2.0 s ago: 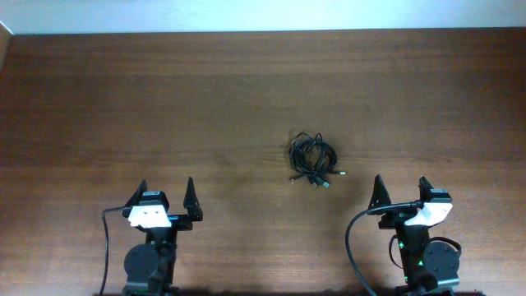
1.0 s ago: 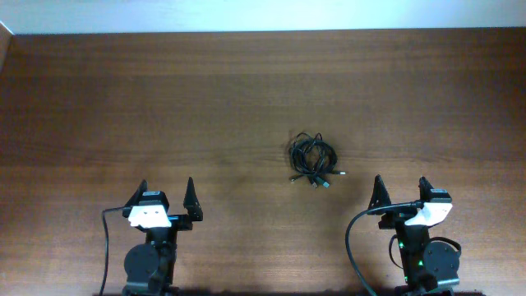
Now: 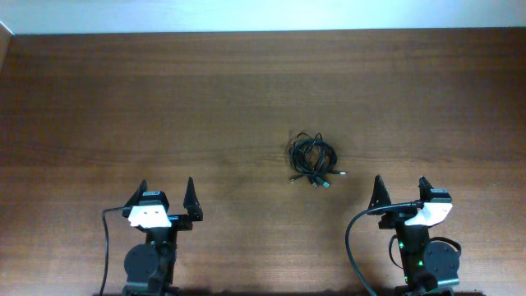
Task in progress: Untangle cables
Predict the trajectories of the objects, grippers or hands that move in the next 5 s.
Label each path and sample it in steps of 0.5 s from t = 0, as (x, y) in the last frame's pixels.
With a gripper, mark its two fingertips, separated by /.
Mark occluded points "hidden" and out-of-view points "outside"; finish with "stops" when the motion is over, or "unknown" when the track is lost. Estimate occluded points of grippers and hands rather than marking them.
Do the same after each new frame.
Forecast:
robot's left gripper: (146, 182)/(189, 179) (146, 182)/(189, 179) (146, 182)/(189, 179) (138, 165)/(188, 172) (124, 141)/(183, 155) (208, 117)/(244, 120) (281, 160)/(283, 160) (288, 158)/(295, 158) (292, 158)/(309, 158) (307, 168)/(307, 168) (307, 117)/(307, 117)
robot's right gripper: (379, 177)/(420, 179) (379, 177)/(420, 179) (379, 177)/(420, 179) (371, 179)/(410, 176) (406, 171)/(455, 159) (366, 143)/(409, 142) (365, 152)/(366, 152) (356, 156)/(368, 157) (359, 154)/(377, 157) (356, 156)/(375, 158) (341, 146)/(353, 141)

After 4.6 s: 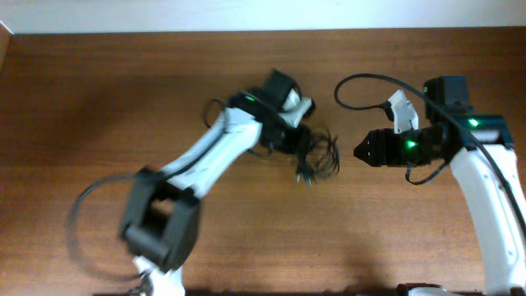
tangled black cables: (316, 156) (320, 151) (324, 145) (328, 140) (315, 138) (296, 136) (250, 128) (286, 142) (303, 150) (307, 152) (309, 156)
robot's left gripper: (305, 155)/(305, 155) (307, 117)/(307, 117) (317, 118)/(317, 118) (303, 128)/(303, 128) (269, 123)/(269, 123) (251, 123)/(251, 123) (207, 115)/(207, 115) (264, 127)/(264, 127) (287, 135)/(287, 135) (290, 135)/(290, 135) (291, 141)/(291, 141)
robot's right gripper: (356, 153)/(375, 154) (339, 142)/(349, 137) (343, 138)/(345, 138) (361, 155)/(361, 155) (386, 161)/(386, 161) (392, 158)/(392, 158) (412, 159)/(412, 159) (361, 152)/(379, 152) (352, 147)/(360, 147) (340, 147)/(352, 145) (335, 148)/(347, 147)

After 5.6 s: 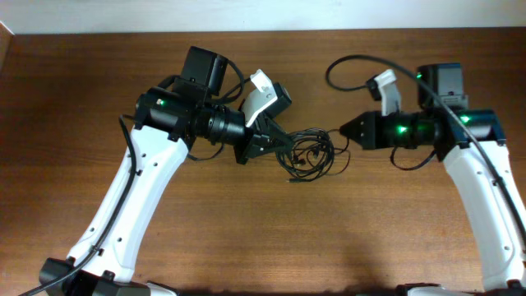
tangled black cables: (311, 155) (315, 150) (313, 146) (316, 154) (323, 170) (322, 172) (321, 175) (325, 179) (326, 177) (321, 167) (324, 165)
robot's left gripper: (293, 143)/(293, 143) (292, 145)/(292, 145) (292, 134)/(292, 134) (293, 138)/(293, 138) (310, 154)/(310, 154) (311, 159)/(311, 159) (309, 158)/(309, 158) (313, 160)/(313, 160) (316, 162)/(316, 162) (307, 158)/(307, 158) (306, 158)/(306, 158)
robot's right gripper: (343, 130)/(343, 130) (384, 115)/(384, 115) (380, 142)/(383, 144) (372, 144)/(381, 148) (364, 143)/(376, 145) (348, 152)/(357, 154) (342, 159)/(351, 158) (345, 164)/(350, 164) (365, 153)/(365, 153) (389, 128)/(389, 128) (447, 135)/(447, 135)

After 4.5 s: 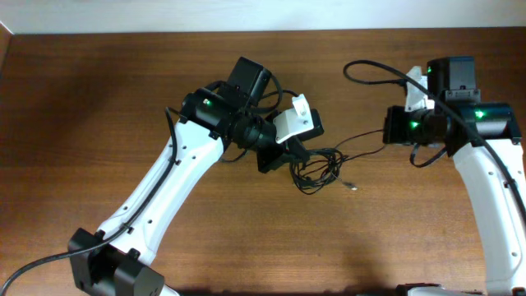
tangled black cables: (321, 167) (324, 165) (326, 163) (331, 158) (337, 152) (337, 149) (335, 146) (334, 145) (333, 143) (335, 131) (340, 117)
robot's left gripper: (307, 158)/(307, 158) (306, 158)/(306, 158) (306, 157)/(306, 157) (315, 138)/(315, 138) (326, 136)/(326, 136) (322, 132)/(322, 132) (319, 130)/(319, 130) (321, 130)/(321, 130) (321, 130)/(321, 130) (322, 114)/(322, 114) (327, 87)/(327, 87)
robot's right gripper: (389, 128)/(389, 128) (447, 135)/(447, 135) (408, 149)/(408, 149) (382, 155)/(383, 156) (375, 153)/(376, 153) (370, 153)/(380, 161) (373, 168)/(373, 168) (353, 166)/(355, 167) (352, 163)/(355, 165) (352, 163)/(353, 163) (352, 155)/(353, 155)

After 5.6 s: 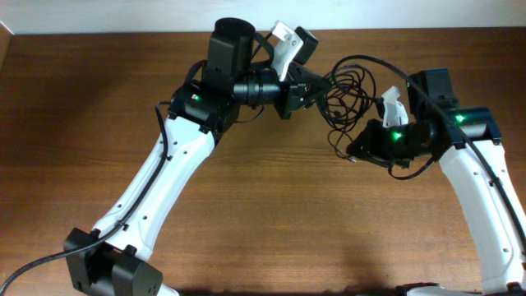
tangled black cables: (345, 100) (344, 109) (344, 118) (344, 119) (342, 127) (341, 134) (341, 136) (340, 137) stops
robot's left gripper: (329, 87)/(329, 87) (327, 92)/(327, 92) (325, 100)/(325, 100) (325, 100)/(325, 100) (324, 107)/(324, 107) (324, 115)/(324, 115) stops
robot's right gripper: (349, 150)/(353, 152) (348, 143)/(362, 143) (362, 128)/(371, 132) (361, 127)/(366, 131) (369, 137)/(369, 137) (357, 130)/(357, 130) (352, 117)/(353, 117) (338, 127)/(344, 123) (343, 126)/(350, 122) (343, 126)/(350, 122) (341, 121)/(347, 117)

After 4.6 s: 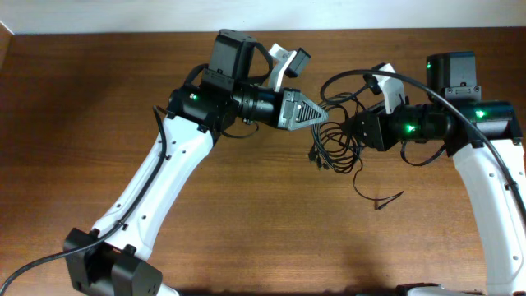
tangled black cables: (339, 141) (338, 140) (339, 136) (341, 138) (340, 138) (338, 136) (337, 135) (338, 134) (335, 132) (332, 135) (329, 136)
robot's right gripper: (343, 126)/(349, 122) (340, 122)/(346, 118) (341, 126)/(348, 122) (343, 122)/(350, 118) (343, 122)/(350, 117) (345, 115)/(350, 112) (343, 123)/(352, 119) (345, 123)/(348, 122) (343, 115)/(348, 113) (337, 113)/(348, 110) (334, 111)/(343, 108)

